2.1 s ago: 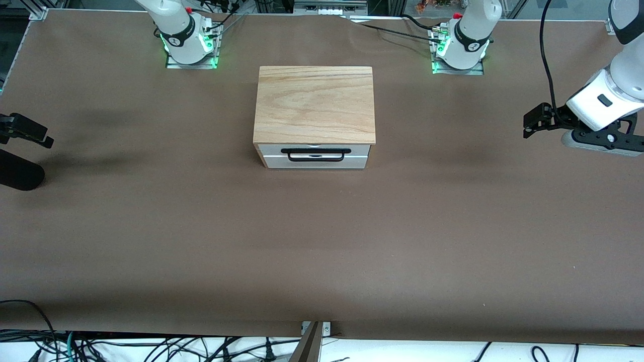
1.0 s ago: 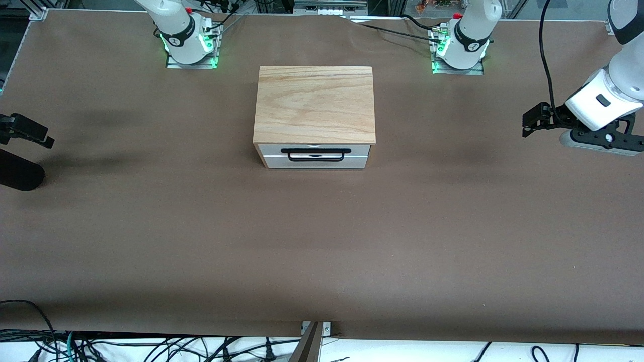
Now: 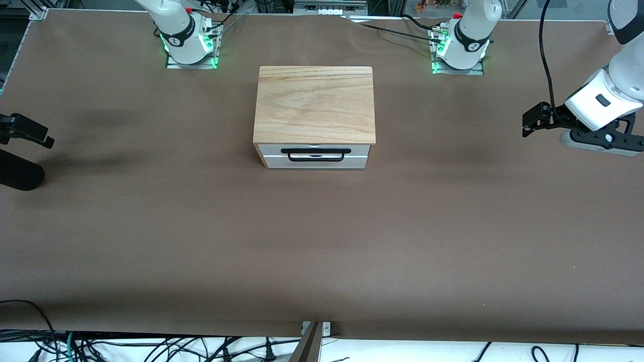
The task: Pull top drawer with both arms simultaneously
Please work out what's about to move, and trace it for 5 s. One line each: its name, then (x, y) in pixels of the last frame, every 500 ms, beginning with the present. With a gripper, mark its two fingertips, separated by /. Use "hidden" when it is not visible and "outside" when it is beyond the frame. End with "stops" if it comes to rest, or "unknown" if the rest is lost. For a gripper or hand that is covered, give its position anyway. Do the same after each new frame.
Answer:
robot's left gripper: (525, 133)/(565, 139) (525, 133)/(565, 139) (524, 133)/(564, 140) (481, 143)/(513, 152) (420, 164)/(441, 172) (379, 174)/(392, 182) (353, 178)/(356, 188) (339, 164)/(339, 175) (331, 156)/(331, 164) stops
robot's right gripper: (10, 141)/(50, 144) (13, 142)/(53, 145) (59, 158)/(95, 159) (140, 172)/(160, 170) (194, 183)/(197, 173) (231, 175)/(226, 163) (265, 174)/(259, 162) (287, 169)/(283, 158) (295, 166)/(292, 156) stops

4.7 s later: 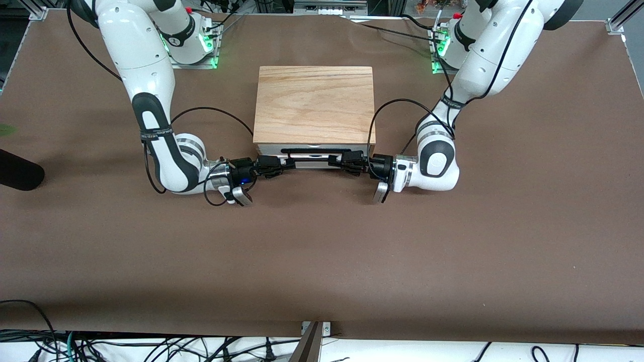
white-fronted wooden top drawer with black handle: (314, 118) (314, 118) (314, 118) (314, 118) (314, 120) (313, 131) (312, 145) (312, 155) (311, 165) stops
robot's left gripper: (328, 158)/(328, 162) (328, 159)/(328, 161) (328, 159)/(328, 161) (328, 159)/(328, 161) (328, 162)/(328, 164) (327, 175)/(327, 177) (325, 193)/(325, 194) (326, 202)/(326, 204) (327, 207)/(327, 211) (330, 202)/(330, 208) (342, 210)/(342, 217)
robot's right gripper: (297, 164)/(295, 160) (296, 162)/(295, 159) (296, 160)/(295, 157) (296, 159)/(295, 157) (296, 161)/(295, 159) (294, 174)/(293, 172) (292, 191)/(291, 189) (292, 201)/(291, 199) (290, 213)/(289, 212) (263, 239)/(261, 237) (241, 243)/(242, 240)

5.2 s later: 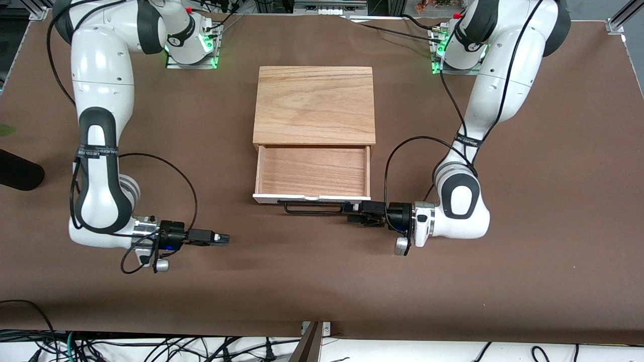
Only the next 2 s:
robot's left gripper: (344, 208)/(346, 217) (364, 209)/(375, 221) (419, 204)/(441, 221) (473, 184)/(507, 199) (511, 149)/(551, 163)
robot's right gripper: (227, 242)/(231, 239) (197, 234)/(210, 232) (165, 224)/(189, 225) (99, 197)/(135, 195) (17, 154)/(58, 158)

